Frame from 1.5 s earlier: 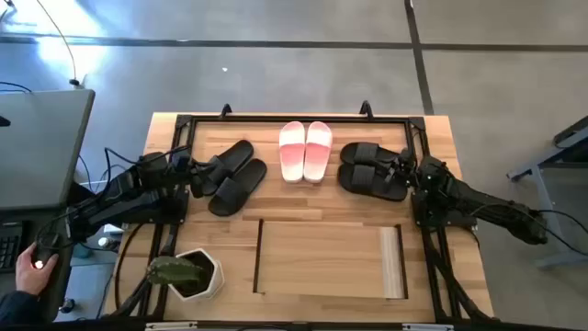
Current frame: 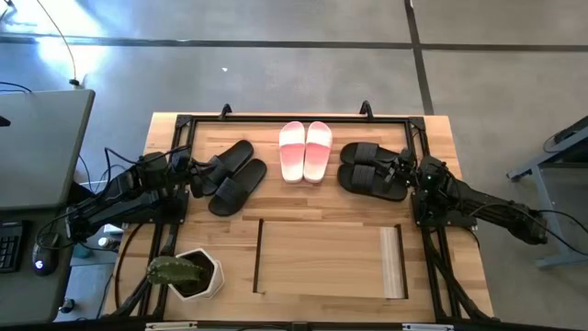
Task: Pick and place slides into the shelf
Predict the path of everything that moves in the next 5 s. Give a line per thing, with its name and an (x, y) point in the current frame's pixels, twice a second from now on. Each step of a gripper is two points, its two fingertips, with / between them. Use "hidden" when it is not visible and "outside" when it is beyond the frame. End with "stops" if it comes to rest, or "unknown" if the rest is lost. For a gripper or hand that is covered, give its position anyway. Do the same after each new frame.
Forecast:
robot's left gripper: (218, 166)/(218, 166) (218, 165)/(218, 165) (216, 151)/(216, 151) (183, 126)/(183, 126) (212, 112)/(212, 112) (224, 119)/(224, 119) (228, 130)/(228, 130) (231, 136)/(231, 136) stops
robot's right gripper: (370, 160)/(370, 160) (370, 160)/(370, 160) (370, 160)/(370, 160) (370, 160)/(370, 160) (369, 162)/(369, 162) (392, 137)/(393, 136) (398, 137)/(405, 135) (379, 119)/(384, 120) (375, 154)/(380, 158) stops

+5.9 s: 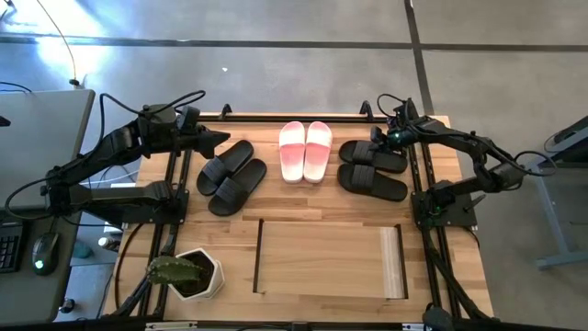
black slide sandal: (373, 156) (380, 145) (390, 120) (402, 96) (393, 96) (360, 145) (340, 199) (327, 235) (331, 248) stops
robot's left gripper: (231, 135)/(231, 135) (231, 135)/(231, 135) (231, 135)/(231, 135) (232, 138)/(232, 138) (231, 140)/(231, 140) (231, 141)/(231, 141) (229, 145)/(229, 145) stops
robot's right gripper: (370, 148)/(370, 148) (373, 139)/(373, 139) (392, 108)/(392, 108) (430, 72)/(430, 72) (401, 87)/(401, 87) (351, 145)/(351, 145) (336, 199)/(336, 199) (322, 231)/(322, 231) (327, 240)/(327, 240) (326, 242)/(327, 243) (326, 244)/(331, 246)

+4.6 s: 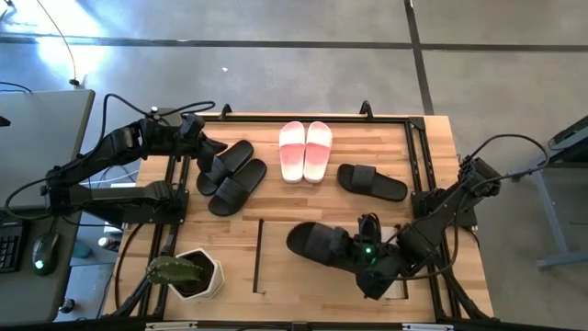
black slide sandal: (331, 248) (332, 249) (333, 250) (334, 250) (334, 250) (334, 250) (334, 250) (334, 250) (332, 249) (335, 227) (341, 228)
robot's right gripper: (325, 242)/(328, 243) (327, 244)/(332, 246) (333, 250)/(339, 252) (346, 249)/(352, 247) (355, 239)/(353, 231) (343, 225)/(339, 220) (339, 248)/(335, 244) (331, 249)/(327, 244) (326, 245)/(326, 244) (330, 209)/(330, 209) (351, 202)/(351, 202)

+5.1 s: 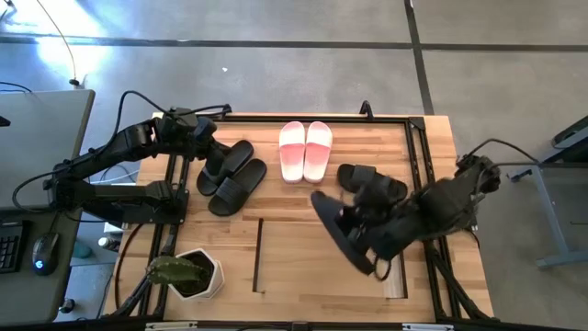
black slide sandal: (343, 233) (337, 252) (328, 222) (396, 150) (377, 191) (352, 231) (346, 240) (345, 244) (343, 248) (338, 254) (337, 264)
robot's right gripper: (350, 211)/(350, 211) (345, 232)/(345, 232) (335, 195)/(335, 195) (403, 124)/(403, 124) (381, 183)/(381, 183) (357, 214)/(357, 214) (360, 226)/(360, 226) (363, 231)/(363, 231) (354, 240)/(355, 236) (347, 246)/(349, 241) (344, 250)/(345, 245)

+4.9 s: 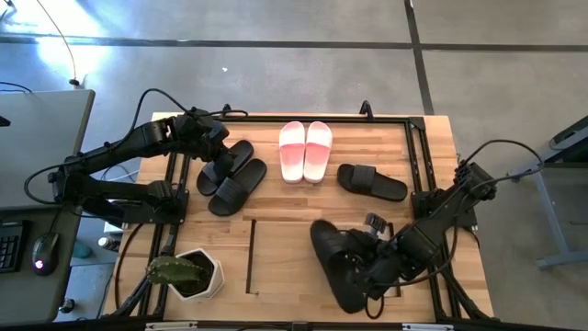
robot's left gripper: (238, 156)/(238, 156) (239, 158)/(239, 158) (248, 162)/(248, 162) (279, 157)/(279, 157) (328, 160)/(328, 160) (348, 165)/(348, 165) (348, 177)/(348, 177) (346, 185)/(346, 185) stops
robot's right gripper: (344, 251)/(346, 246) (344, 248)/(346, 243) (345, 249)/(347, 244) (359, 220)/(362, 216) (384, 214)/(386, 211) (402, 215)/(403, 211) (380, 225)/(381, 221) (323, 253)/(320, 248) (368, 148)/(370, 144) (370, 166)/(372, 166) (374, 177)/(377, 179)

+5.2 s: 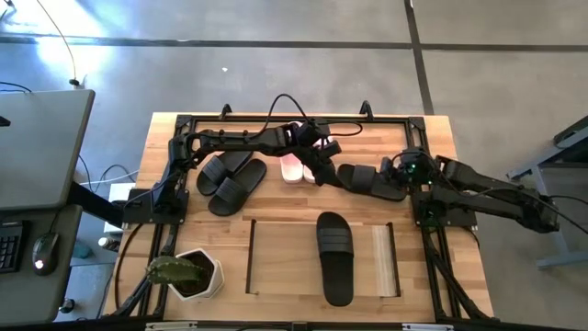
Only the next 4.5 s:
black slide sandal: (372, 182) (372, 182) (372, 182) (375, 171) (378, 161) (397, 132) (389, 131) (380, 130) (372, 129) (371, 127)
robot's left gripper: (343, 188)/(343, 188) (343, 190)/(343, 190) (343, 190)/(343, 190) (342, 190)/(342, 190) (340, 182)/(340, 182) (339, 141)/(339, 141) (341, 120)/(342, 120) stops
robot's right gripper: (374, 176)/(378, 180) (368, 176)/(374, 180) (359, 174)/(366, 178) (359, 173)/(359, 173) (365, 154)/(365, 154) (387, 127)/(387, 127) (381, 121)/(381, 121) (373, 122)/(373, 122) (360, 127)/(360, 127) (360, 125)/(360, 125)

